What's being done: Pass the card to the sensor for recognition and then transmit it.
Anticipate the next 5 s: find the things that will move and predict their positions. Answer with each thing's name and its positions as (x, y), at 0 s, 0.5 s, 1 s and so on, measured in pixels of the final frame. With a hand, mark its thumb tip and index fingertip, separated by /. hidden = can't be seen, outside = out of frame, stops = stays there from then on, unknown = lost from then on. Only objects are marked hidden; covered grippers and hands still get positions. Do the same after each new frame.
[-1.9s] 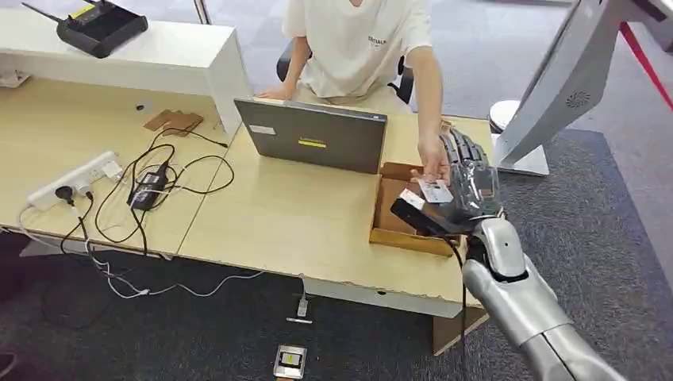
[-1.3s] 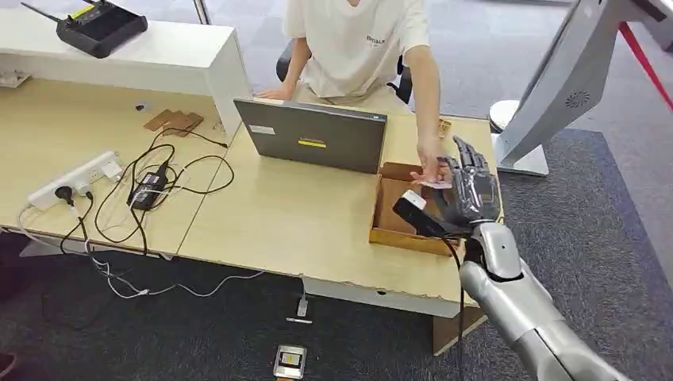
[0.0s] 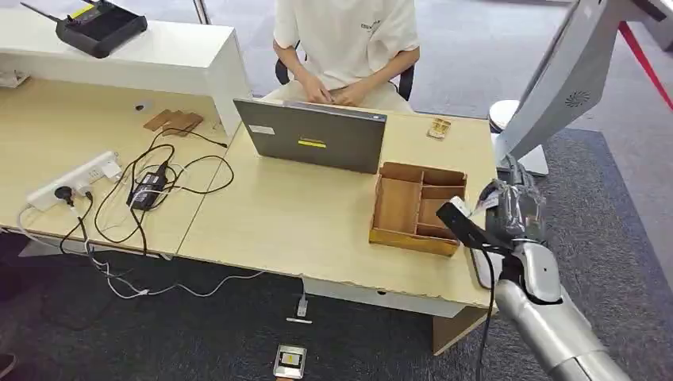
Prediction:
white ID card: (487, 204) (512, 227) (505, 238) (497, 248) (491, 255) (486, 262) (482, 248) (476, 202) (471, 156) (449, 139) (422, 129)
right robot hand: (485, 208)/(482, 198) (509, 231)/(506, 221) (504, 242)/(499, 233) (498, 254)/(492, 244) (492, 260)/(485, 252) (486, 267)/(480, 258) (482, 253)/(476, 244) (479, 208)/(471, 197) (475, 163)/(466, 151) (465, 156)/(459, 127) (454, 158)/(452, 109)
human hand on the right: (336, 98)/(338, 105) (334, 99)/(336, 106) (333, 99)/(335, 106) (331, 99)/(334, 106) (331, 99)/(334, 106) (330, 99)/(334, 106) (347, 104)/(353, 112) (387, 117)/(398, 126) (428, 130)/(443, 140) (424, 126)/(436, 136) (408, 117)/(417, 128)

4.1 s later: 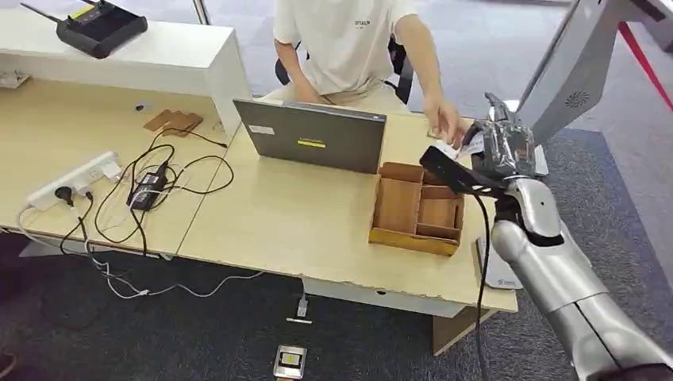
white ID card: (470, 146) (443, 137) (417, 127) (406, 124) stops
right robot hand: (474, 154)/(465, 142) (463, 156)/(458, 124) (451, 159)/(451, 105) (444, 178)/(446, 116) (440, 208)/(442, 146) (435, 238)/(438, 176) (438, 254)/(443, 194) (445, 260)/(455, 203) (453, 260)/(467, 205) (451, 257)/(466, 203) (449, 254)/(460, 209)
human hand on the right: (436, 133)/(452, 143) (421, 124)/(432, 135) (405, 115)/(413, 126) (385, 109)/(391, 119) (363, 104)/(367, 113) (340, 99)/(344, 107) (332, 97)/(336, 105) stops

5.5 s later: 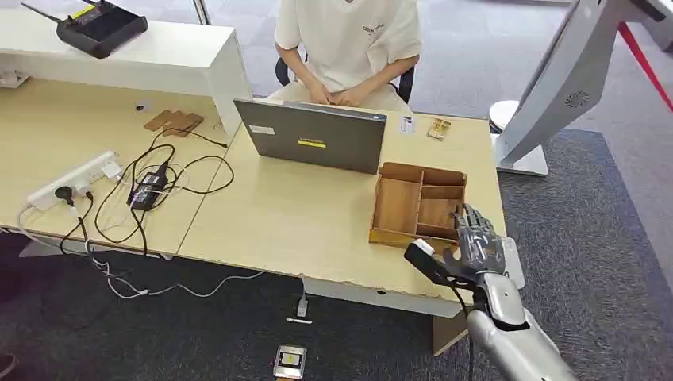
right robot hand: (447, 252)/(453, 215) (449, 245)/(451, 225) (448, 243)/(450, 229) (451, 237)/(468, 192) (454, 237)/(473, 184) (442, 241)/(451, 181) (417, 247)/(407, 183) (410, 254)/(414, 196) (427, 259)/(434, 204) (437, 263)/(448, 209) (437, 257)/(445, 215)
human hand on the right: (333, 99)/(336, 106) (333, 99)/(336, 106) (333, 99)/(336, 106) (356, 95)/(358, 103) (399, 118)/(408, 130) (417, 162)/(441, 180) outside outside outside outside outside

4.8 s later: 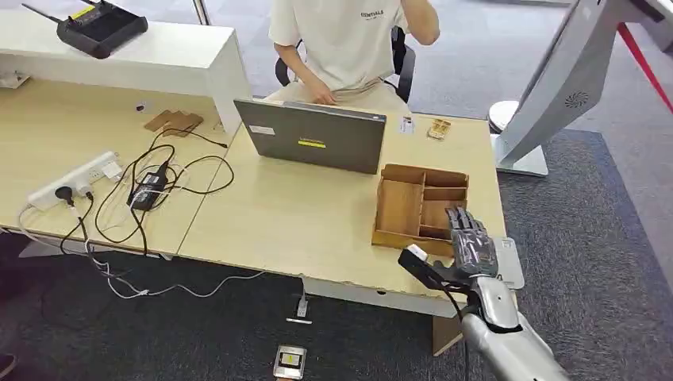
brown card: hidden hidden (437, 236) (437, 237) (445, 224) (455, 194) (431, 170) (406, 146) (382, 124) (355, 108) (333, 96)
right robot hand: (436, 263)/(448, 209) (439, 247)/(441, 224) (441, 240)/(430, 238) (442, 241)/(435, 234) (448, 230)/(444, 219) (459, 200)/(457, 184) (435, 177)/(432, 162) (411, 153)/(407, 140) (405, 136)/(404, 119) (469, 146)/(487, 106) (519, 154)/(553, 95)
human hand on the right: outside outside outside outside outside outside outside outside (386, 112)/(390, 123) (357, 101)/(359, 110) (336, 91)/(335, 100)

